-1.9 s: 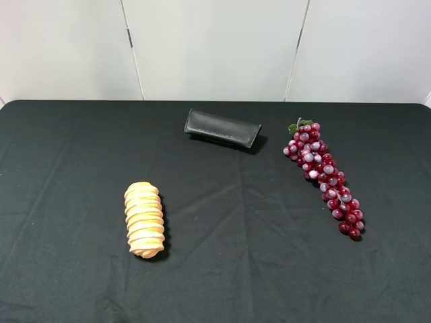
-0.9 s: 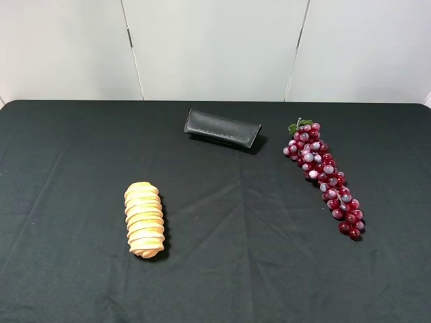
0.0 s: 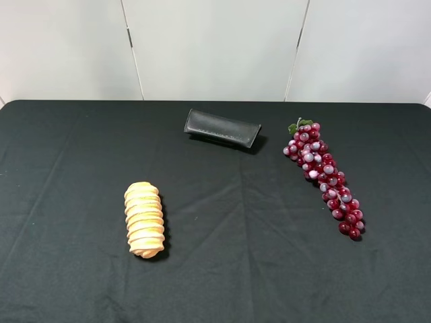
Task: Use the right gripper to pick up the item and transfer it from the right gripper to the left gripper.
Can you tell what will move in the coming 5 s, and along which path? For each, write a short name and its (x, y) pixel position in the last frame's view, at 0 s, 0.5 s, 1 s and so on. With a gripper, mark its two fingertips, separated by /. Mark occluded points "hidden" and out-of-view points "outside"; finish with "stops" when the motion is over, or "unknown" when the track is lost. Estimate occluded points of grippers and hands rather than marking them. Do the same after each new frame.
bunch of red grapes: (323, 176) (323, 176) (323, 176) (323, 176) (323, 176) (324, 176) (325, 175) (325, 168) (335, 155) (361, 148) (369, 160)
right gripper: outside (356, 161)/(372, 124) (328, 178)/(354, 153) (319, 196)/(356, 174) (312, 208)/(355, 188) (316, 209)/(349, 194) (325, 208)/(342, 200) (333, 207)/(342, 201) (342, 173)/(349, 168) (365, 136)/(371, 131) (379, 144)/(385, 138)

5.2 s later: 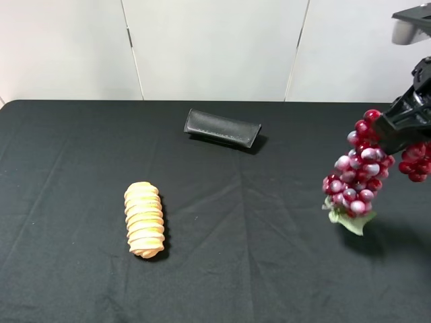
bunch of red grapes: (370, 167) (344, 142) (318, 120) (297, 133) (271, 142) (262, 130) (253, 108) (241, 101) (239, 112) (238, 124) (237, 136)
left gripper: outside outside outside outside (67, 213)/(40, 140) (161, 191)/(130, 120) (222, 159)/(181, 101) (240, 134)/(206, 91) (237, 130)/(211, 97) (232, 126)/(214, 103) (228, 123)/(218, 109)
right gripper: (384, 152)/(389, 145) (359, 131)/(365, 123) (335, 104)/(341, 98) (314, 115)/(320, 110) (288, 124)/(295, 119) (277, 110)/(283, 105) (262, 89)/(268, 85) (239, 85)/(246, 82) (238, 89)/(251, 84) (239, 94)/(257, 87) (239, 99)/(263, 91)

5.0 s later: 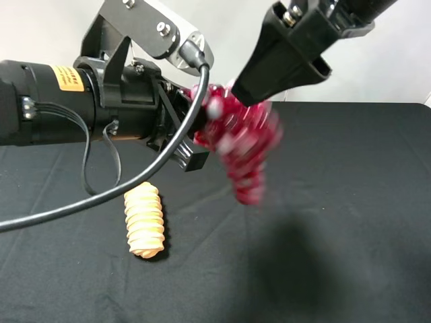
bunch of red grapes: (237, 137) (228, 140) (224, 142) (224, 143) (224, 143) (224, 143) (224, 143) (224, 143) (224, 143) (223, 156) (184, 96)
left gripper: (228, 122)/(218, 109) (228, 124)/(218, 111) (228, 124)/(218, 111) (228, 124)/(218, 111) (228, 124)/(218, 111) (228, 124)/(218, 111) (228, 124)/(218, 111) (228, 124)/(218, 111) (228, 124)/(218, 111) (222, 139)/(217, 125) (170, 71)/(175, 60)
right gripper: (239, 99)/(264, 91) (260, 107)/(280, 99) (312, 95)/(332, 90) (375, 150)/(394, 140) (416, 244)/(426, 232) outside outside outside outside outside outside

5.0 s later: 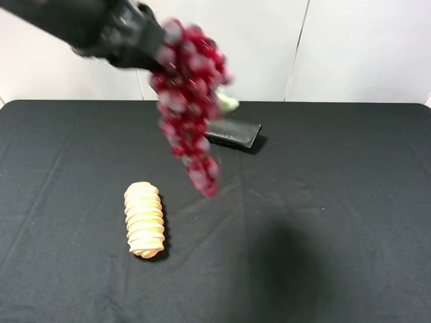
bunch of red grapes: (191, 98) (102, 76) (73, 105) (84, 129) (103, 139) (111, 141) (125, 137) (143, 134) stops
left gripper: (178, 73)/(183, 62) (81, 54)/(89, 45) (53, 89)/(62, 82) (69, 114)/(78, 108) (92, 125)/(102, 119) (101, 126)/(112, 121) (92, 115)/(117, 117) (75, 106)/(121, 117) (61, 95)/(111, 108) (46, 82)/(100, 94) outside

